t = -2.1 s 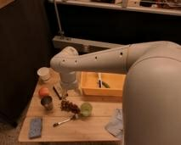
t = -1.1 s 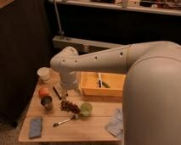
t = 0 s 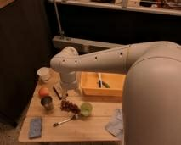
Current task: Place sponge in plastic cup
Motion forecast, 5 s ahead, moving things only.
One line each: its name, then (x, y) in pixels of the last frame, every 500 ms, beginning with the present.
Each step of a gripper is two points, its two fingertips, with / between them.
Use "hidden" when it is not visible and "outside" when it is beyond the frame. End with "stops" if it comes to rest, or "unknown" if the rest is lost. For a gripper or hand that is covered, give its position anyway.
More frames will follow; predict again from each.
robot's right gripper: (63, 95)/(81, 93) (63, 95)/(81, 93) (63, 95)/(81, 93) (63, 95)/(81, 93) (63, 95)/(81, 93) (63, 96)/(80, 94) (48, 110)/(67, 105) (35, 119)/(55, 111) (31, 119)/(50, 110) (29, 121)/(48, 112) (26, 124)/(44, 114)

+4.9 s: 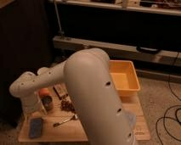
blue sponge: (36, 128) (36, 128) (36, 128) (37, 128) (36, 124) (40, 109) (63, 94) (82, 95) (85, 100) (87, 103) (87, 105)
robot's right gripper: (26, 123)/(45, 114) (25, 126)/(43, 116) (25, 130)/(43, 120) (30, 129)/(40, 123) (32, 124)/(34, 123) (41, 106)/(43, 106) (65, 91)/(66, 91) (84, 92)/(86, 92) (85, 99)/(86, 99) (89, 99)/(90, 99) (89, 102)/(91, 102)

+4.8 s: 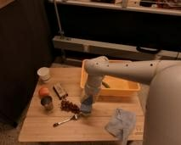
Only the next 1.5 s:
robot's right gripper: (89, 101)/(90, 101) (86, 103)/(93, 103) (80, 104)/(99, 103) (80, 104)/(100, 103)

